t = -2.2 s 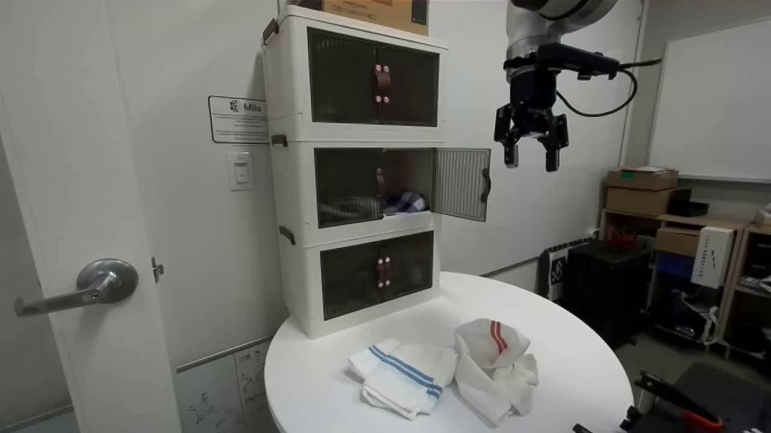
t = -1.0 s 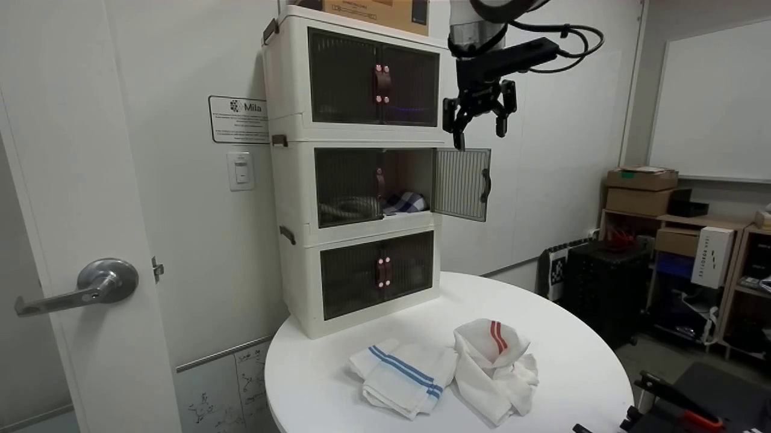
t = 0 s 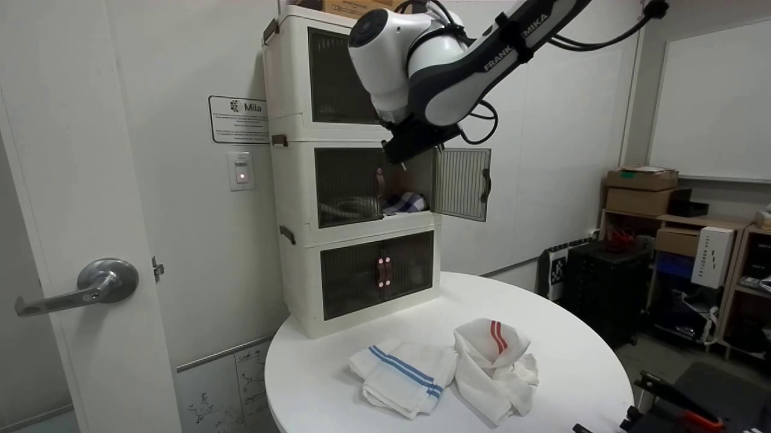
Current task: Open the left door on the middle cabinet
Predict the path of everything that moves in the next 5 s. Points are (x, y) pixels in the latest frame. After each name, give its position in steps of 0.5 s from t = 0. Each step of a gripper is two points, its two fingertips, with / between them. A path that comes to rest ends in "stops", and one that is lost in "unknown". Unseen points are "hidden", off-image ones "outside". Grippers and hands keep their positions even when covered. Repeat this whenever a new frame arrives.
gripper: (438, 150)/(405, 165) (419, 162)/(388, 177) (409, 166)/(380, 181) (406, 169)/(379, 183) (404, 170)/(377, 184) (399, 173)/(380, 182) (387, 182)/(383, 183) (393, 185)/(389, 187) (405, 180)/(387, 189) (416, 172)/(384, 186) (416, 173)/(382, 184)

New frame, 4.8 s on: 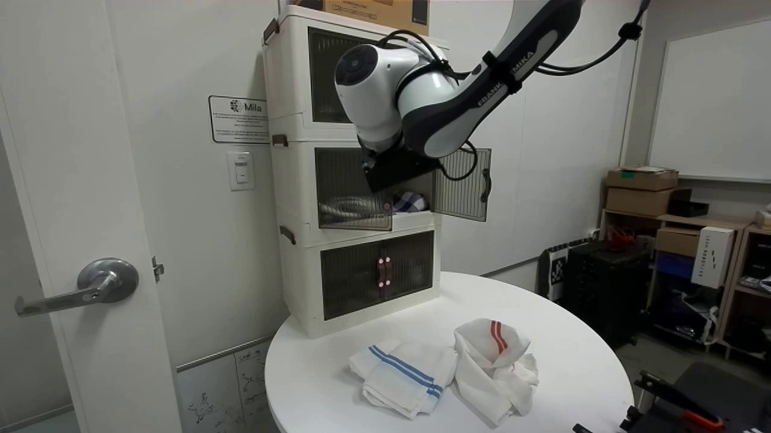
translucent cabinet door with brown handle: (353, 189) (351, 189) (349, 190) (349, 190) (349, 191) (348, 191) (347, 191) (347, 191) (347, 191) (340, 192) (328, 193)
gripper: (416, 170)/(383, 183) (416, 175)/(380, 183) (413, 178)/(375, 184) (415, 173)/(377, 178) (409, 168)/(372, 174) (419, 146)/(387, 155) (410, 149)/(377, 154) (401, 149)/(370, 153) (390, 160)/(363, 166) (368, 161)/(340, 166) (344, 155)/(311, 159)

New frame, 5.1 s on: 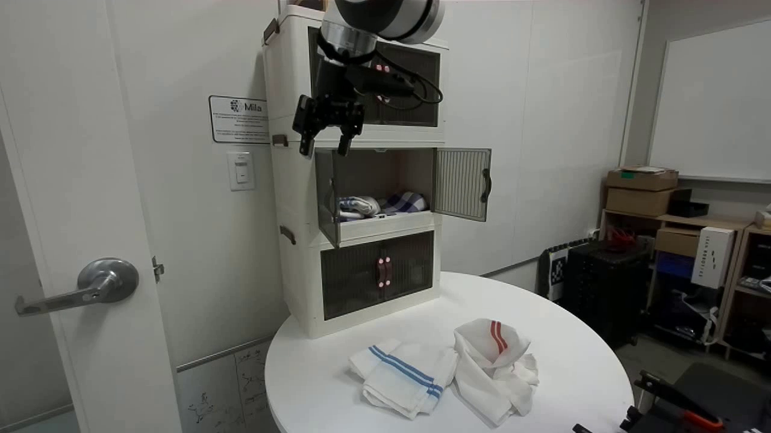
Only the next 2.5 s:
gripper: (341, 155)/(308, 158) (355, 139)/(316, 136) (384, 101)/(342, 95) (409, 92)/(369, 88) (457, 111)/(421, 111) (478, 150)/(442, 153)

